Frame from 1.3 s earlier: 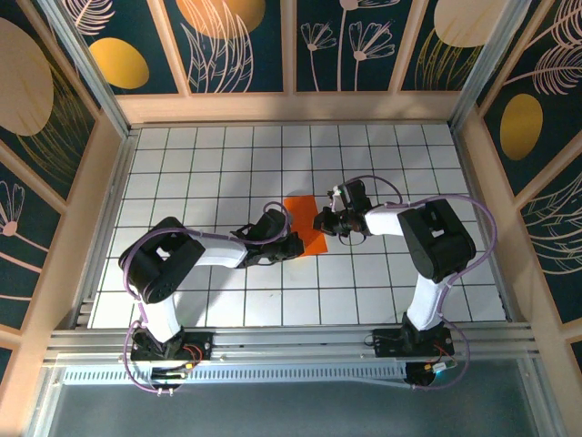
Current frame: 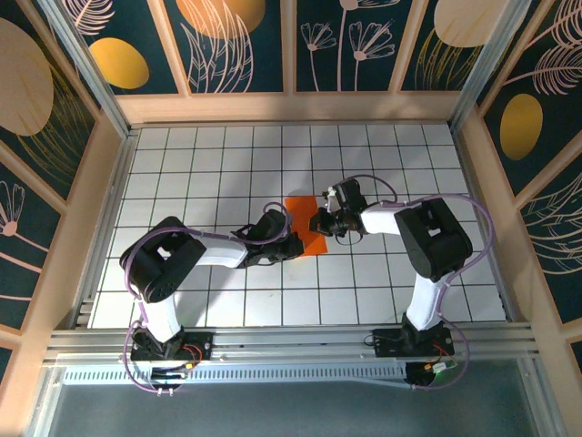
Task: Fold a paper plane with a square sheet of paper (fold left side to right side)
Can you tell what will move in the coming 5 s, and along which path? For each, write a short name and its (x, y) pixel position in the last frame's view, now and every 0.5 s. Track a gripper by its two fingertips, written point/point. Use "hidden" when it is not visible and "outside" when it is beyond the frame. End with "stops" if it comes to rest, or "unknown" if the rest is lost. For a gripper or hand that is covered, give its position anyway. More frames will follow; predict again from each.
robot's left gripper: (301, 249)/(301, 249) (304, 246)/(304, 246) (307, 243)/(307, 243) (305, 247)/(305, 247) (293, 257)/(293, 257) (299, 240)/(299, 240) (298, 246)/(298, 246) (298, 246)/(298, 246) (305, 237)/(305, 237) (309, 243)/(309, 243) (305, 248)/(306, 248)

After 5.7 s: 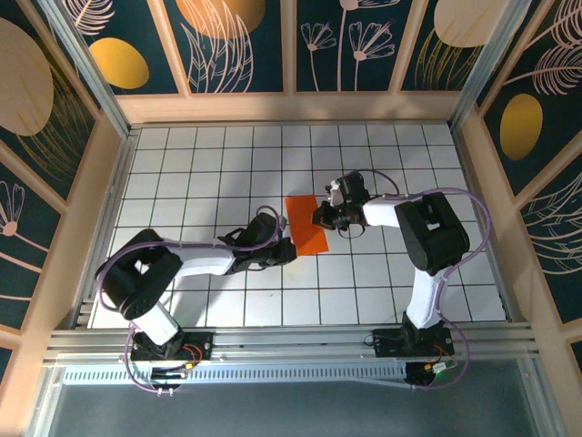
orange paper sheet: (306, 225) (307, 224) (307, 224) (307, 224) (306, 224) (296, 224) stops
robot's left gripper: (294, 253)/(294, 253) (264, 230)/(273, 227) (263, 227)/(276, 221) (285, 227)/(294, 223) (295, 225)/(296, 224) (288, 222)/(288, 222) (286, 223)/(286, 223) (286, 222)/(286, 222) (286, 222)/(286, 222) (283, 226)/(283, 226) (279, 231)/(281, 230)
robot's right gripper: (313, 222)/(313, 222) (319, 194)/(333, 199) (343, 203)/(363, 215) (341, 205)/(359, 216) (340, 210)/(354, 219) (317, 212)/(330, 219) (304, 211)/(317, 218) (298, 211)/(311, 220) (293, 210)/(304, 218) (292, 211)/(301, 218) (292, 215)/(300, 219)

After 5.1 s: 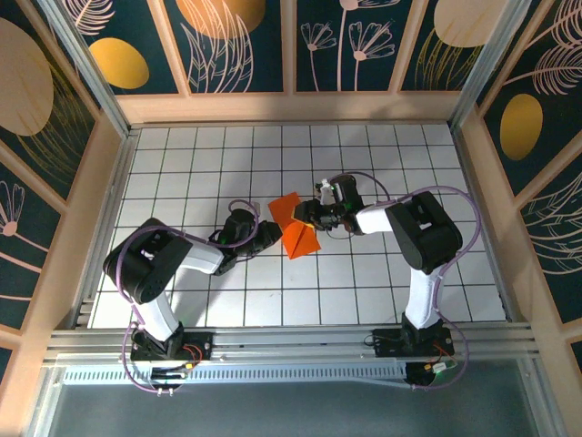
orange paper sheet: (295, 225) (295, 224) (295, 224) (297, 205) (300, 186) (303, 168) (299, 171) (298, 177) (288, 181) (285, 199) (282, 216)
robot's left gripper: (279, 232)/(281, 230) (278, 234)/(282, 231) (265, 224)/(277, 218) (230, 214)/(249, 204) (246, 208)/(257, 203) (284, 193)/(286, 189) (294, 192)/(294, 188) (292, 190)/(292, 189) (284, 194)/(284, 194) (273, 215)/(273, 215) (264, 237)/(264, 237)
robot's right gripper: (292, 216)/(300, 220) (293, 218)/(298, 221) (296, 219)/(297, 219) (297, 201)/(297, 201) (317, 167)/(317, 167) (313, 163)/(313, 163) (305, 166)/(305, 166) (305, 167)/(305, 170) (332, 166)/(346, 172) (363, 176)/(392, 187) (377, 185)/(404, 198)

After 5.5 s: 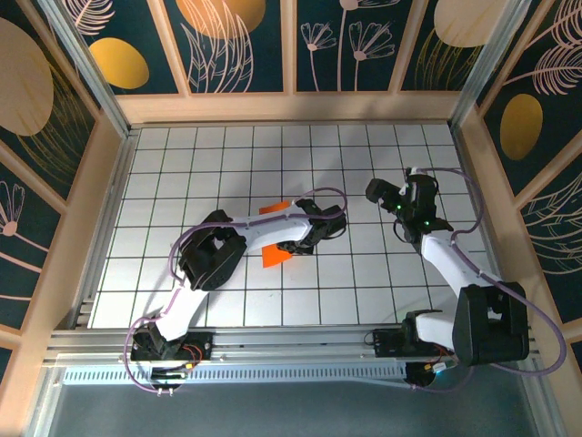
robot's left gripper: (282, 243)/(288, 244) (296, 236)/(313, 237) (261, 213)/(281, 206) (233, 234)/(250, 220) (233, 235)/(250, 221) (245, 235)/(260, 225) (256, 242)/(268, 234) (263, 240)/(272, 234) (266, 237)/(271, 234) (269, 233)/(269, 233) (274, 227)/(274, 227)
robot's right gripper: (374, 186)/(401, 198) (369, 189)/(394, 200) (338, 201)/(349, 206) (302, 229)/(302, 229) (297, 231)/(297, 231) (299, 232)/(299, 233) (299, 233)/(299, 233) (299, 233)/(299, 233) (299, 233)/(299, 233) (304, 222)/(311, 223) (302, 239)/(320, 230)

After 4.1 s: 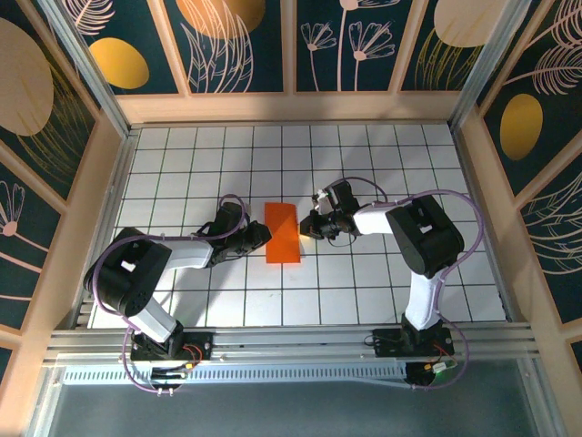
robot's left gripper: (267, 237)/(270, 235) (269, 234)/(269, 233) (274, 228)/(275, 227) (276, 230)/(276, 229) (278, 230)/(278, 230) (277, 231)/(278, 230) (259, 223)/(266, 217) (276, 219)/(279, 217) (285, 229)/(286, 228) stops
robot's right gripper: (299, 233)/(299, 233) (308, 218)/(317, 219) (295, 252)/(312, 239) (288, 275)/(307, 253) (278, 258)/(294, 239) (283, 250)/(288, 245) (289, 251)/(289, 251) (287, 257)/(288, 257) (288, 259)/(289, 259) stops

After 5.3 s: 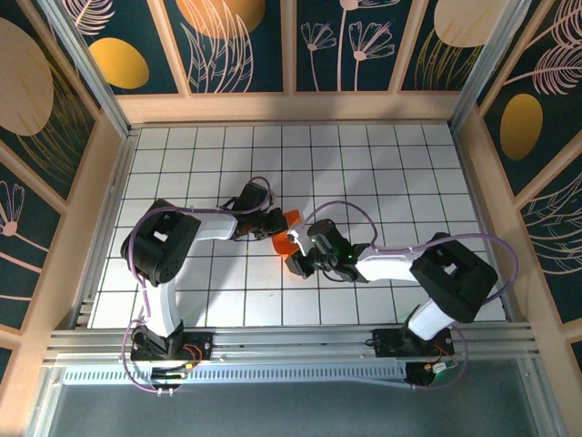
robot's left gripper: (286, 228)/(286, 227) (286, 228)/(286, 228) (287, 227)/(288, 227) (288, 227)/(288, 227) (288, 227)/(288, 227) (288, 227)/(288, 227) (288, 227)/(288, 227) (287, 226)/(289, 225) (273, 211)/(273, 211) (284, 238)/(285, 238) (289, 240)/(289, 240)
robot's right gripper: (287, 262)/(290, 259) (292, 256)/(292, 256) (299, 251)/(299, 250) stops

